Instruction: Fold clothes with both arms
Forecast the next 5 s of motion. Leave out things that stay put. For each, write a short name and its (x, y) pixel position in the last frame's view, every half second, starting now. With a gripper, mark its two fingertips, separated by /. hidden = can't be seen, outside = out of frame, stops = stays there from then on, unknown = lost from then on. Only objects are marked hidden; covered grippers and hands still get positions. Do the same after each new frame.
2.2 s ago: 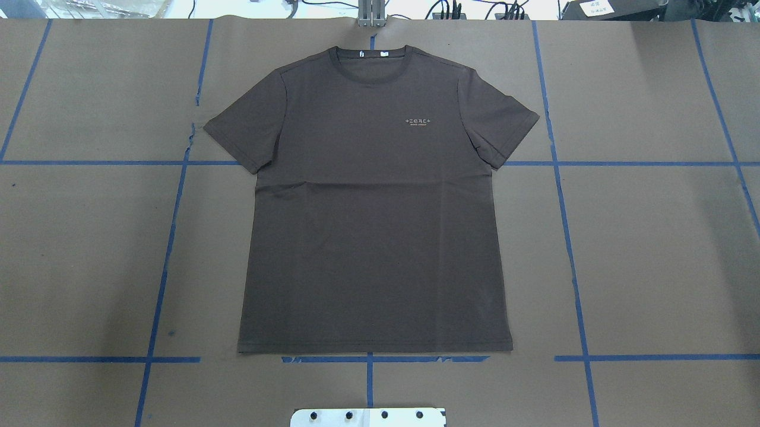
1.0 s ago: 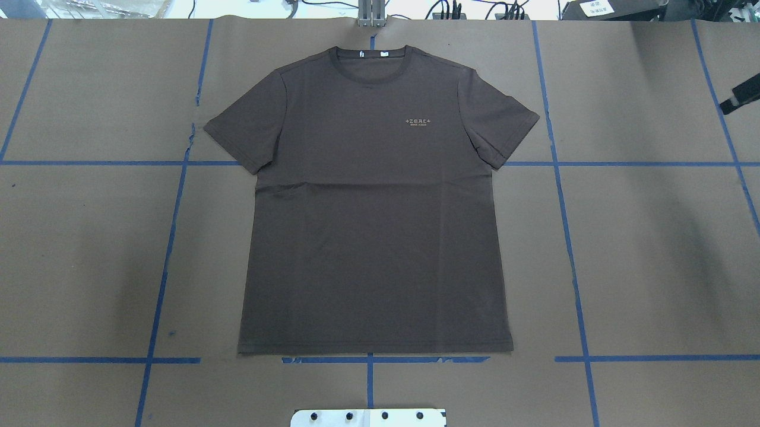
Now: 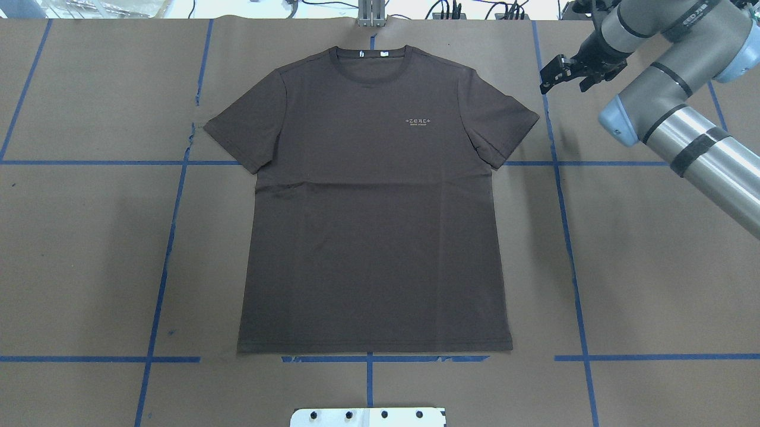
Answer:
robot's left gripper: outside outside outside outside outside outside outside outside outside/(6, 51) (117, 98)/(160, 94) (188, 124)/(228, 117)
robot's right gripper: (542, 93)/(579, 90) (518, 112)/(553, 109) (518, 118)/(551, 115) (521, 119)/(542, 117) (522, 115)/(525, 114) (494, 92)/(495, 92) (431, 92)/(432, 92) (403, 108)/(414, 106) (411, 103)/(449, 102) (470, 101)/(515, 104) (496, 114)/(543, 115)

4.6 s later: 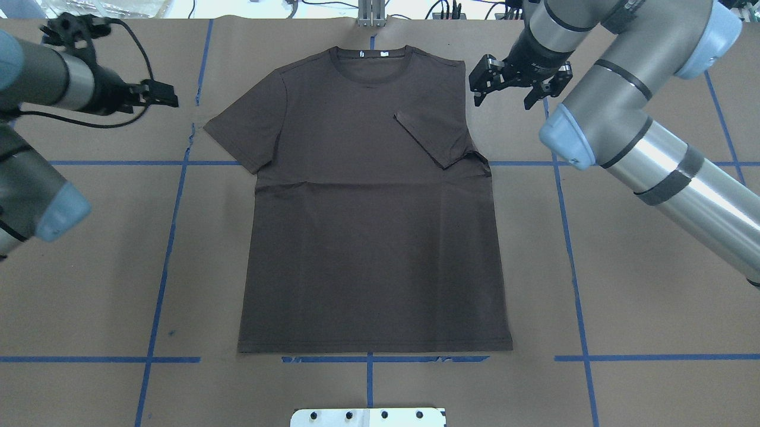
robot's left gripper: (130, 105)/(172, 100) (191, 124)/(230, 117) (194, 125)/(232, 118) (195, 124)/(231, 117) (195, 125)/(229, 119) (198, 128)/(230, 122) (201, 129)/(229, 124) (211, 126)/(226, 123) (235, 112)/(236, 112) (283, 96)/(285, 96) (320, 101)/(321, 100)
robot's right gripper: (475, 103)/(521, 106) (496, 115)/(543, 116) stops

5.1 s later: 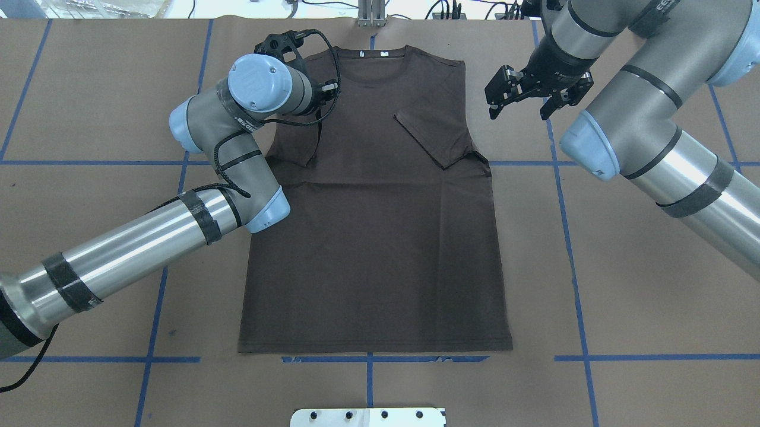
robot's left gripper: (321, 101)/(322, 101) (323, 110)/(341, 104) (317, 133)/(356, 121) (264, 150)/(309, 144) (233, 157)/(280, 152) (233, 156)/(281, 152) (233, 155)/(281, 150) (232, 154)/(281, 150) (232, 154)/(280, 150) (229, 156)/(278, 151) (214, 220)/(261, 205)
robot's right gripper: (493, 117)/(539, 117) (493, 118)/(540, 118) (498, 144)/(546, 147) (479, 202)/(528, 210) (490, 277)/(536, 287) (484, 317)/(529, 326) (482, 332)/(524, 338) (489, 339)/(514, 343) (497, 343)/(506, 344) (498, 341)/(499, 341) (491, 323)/(493, 324)

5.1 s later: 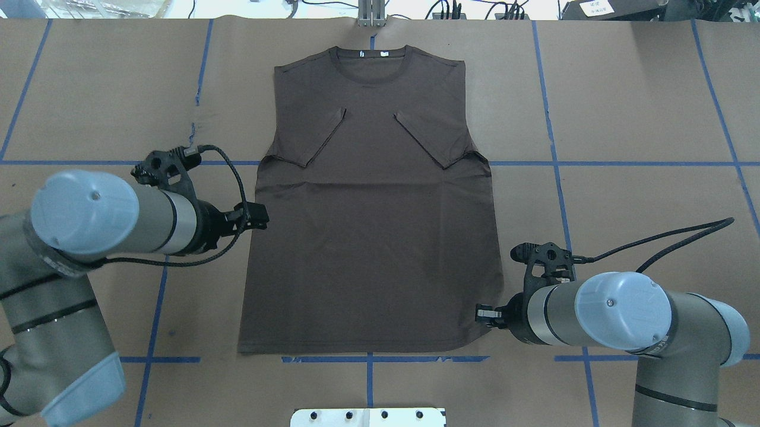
dark brown T-shirt: (373, 206) (372, 206) (372, 205) (372, 205) (371, 204) (370, 204) (366, 223) (361, 248) (362, 256) (359, 205) (357, 189)
robot's left gripper: (217, 241)/(262, 224) (223, 318)/(265, 296) (225, 348)/(264, 327) (225, 349)/(261, 331) (237, 344)/(252, 336) (246, 339)/(247, 339) (236, 343)/(237, 342) (229, 392)/(230, 391) (212, 377)/(214, 377) (219, 261)/(221, 261) (219, 182)/(221, 182)
robot's right gripper: (489, 321)/(490, 321) (478, 314)/(479, 314) (476, 310)/(477, 310) (477, 305)/(478, 305) (478, 302)/(479, 302) (479, 300)/(480, 301) (480, 311)/(481, 311) (494, 377)/(495, 377) (505, 359)/(507, 359) (489, 243)/(490, 243) (484, 155)/(485, 155)

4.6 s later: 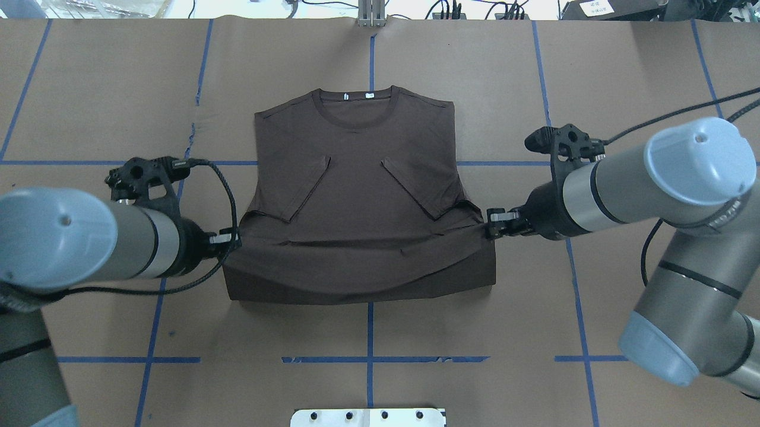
dark brown T-shirt: (359, 199) (357, 187) (355, 176) (356, 164) stops
robot's left gripper: (221, 248)/(222, 248) (220, 178)/(222, 177) (225, 138)/(227, 138) (224, 117)/(225, 117) (230, 109)/(231, 108) (231, 102)/(232, 101) (231, 99)/(232, 99) (230, 99)/(239, 96) (220, 99)/(256, 87) (227, 94)/(268, 80) (229, 92)/(270, 77)
robot's right gripper: (488, 232)/(489, 232) (483, 147)/(484, 147) (462, 99)/(463, 99) (463, 85)/(464, 86) (460, 81)/(461, 81) (460, 79)/(461, 79) (458, 78)/(459, 78) (454, 78)/(456, 79) (449, 87)/(479, 90) (466, 161)/(505, 167) (462, 202)/(501, 207)

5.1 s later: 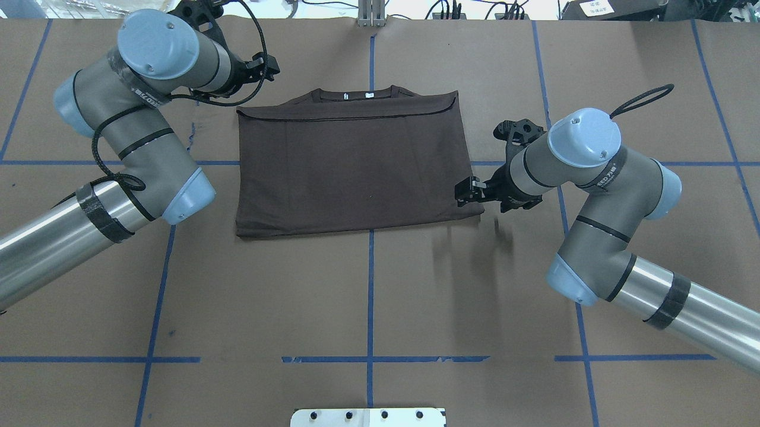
dark brown T-shirt: (357, 164) (366, 172) (375, 181) (383, 189) (432, 256) (450, 293) (450, 293) (450, 293) (450, 293) (450, 293) (440, 284)
robot's left gripper: (229, 92)/(270, 77) (226, 94)/(267, 78) (227, 93)/(268, 78) (227, 92)/(268, 77) (229, 100)/(270, 83) (245, 121)/(286, 104) (281, 225)/(320, 202) (301, 296)/(336, 272) (301, 296)/(331, 276) (308, 283)/(315, 278) (305, 267)/(306, 267)
robot's right gripper: (460, 203)/(499, 208) (458, 201)/(485, 204) (473, 205)/(474, 205) (493, 253)/(493, 253) (542, 380)/(542, 380) (523, 418)/(541, 414) (485, 320)/(530, 320) (483, 264)/(527, 269) (479, 259)/(523, 264) stops

